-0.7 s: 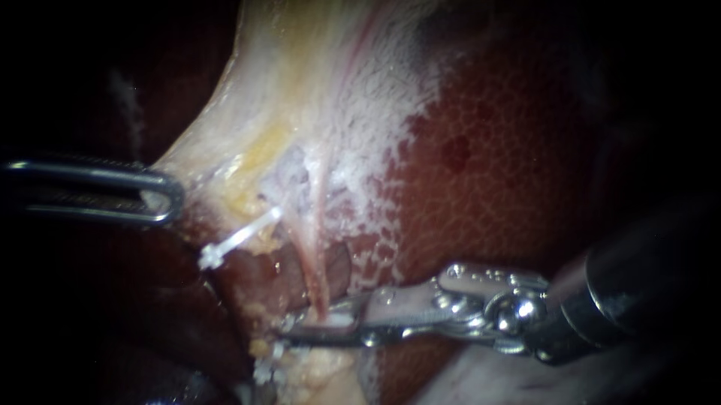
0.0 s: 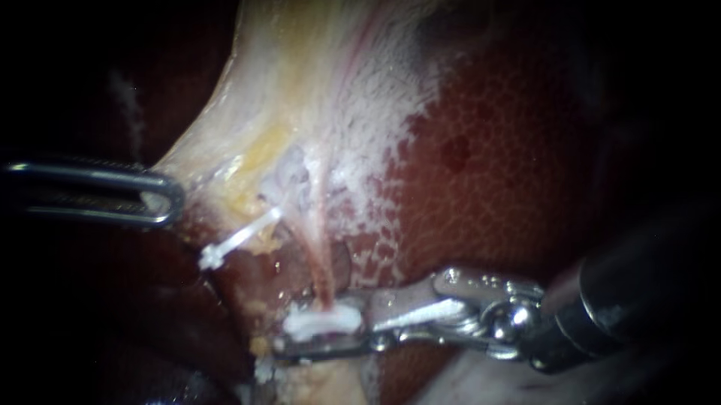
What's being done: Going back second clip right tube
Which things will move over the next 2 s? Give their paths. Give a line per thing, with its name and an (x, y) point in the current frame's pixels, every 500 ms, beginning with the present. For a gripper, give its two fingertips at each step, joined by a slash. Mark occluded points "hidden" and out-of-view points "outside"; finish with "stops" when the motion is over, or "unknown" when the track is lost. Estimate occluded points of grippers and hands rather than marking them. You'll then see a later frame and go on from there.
left gripper: (181, 199)/(178, 206) (180, 200)/(176, 207) (180, 202)/(177, 209) (186, 205)/(183, 212) (193, 209)/(190, 216)
right gripper: (285, 308)/(275, 352) (285, 281)/(279, 353) (322, 271)/(319, 346) (368, 259)/(367, 337) (405, 238)/(407, 322)

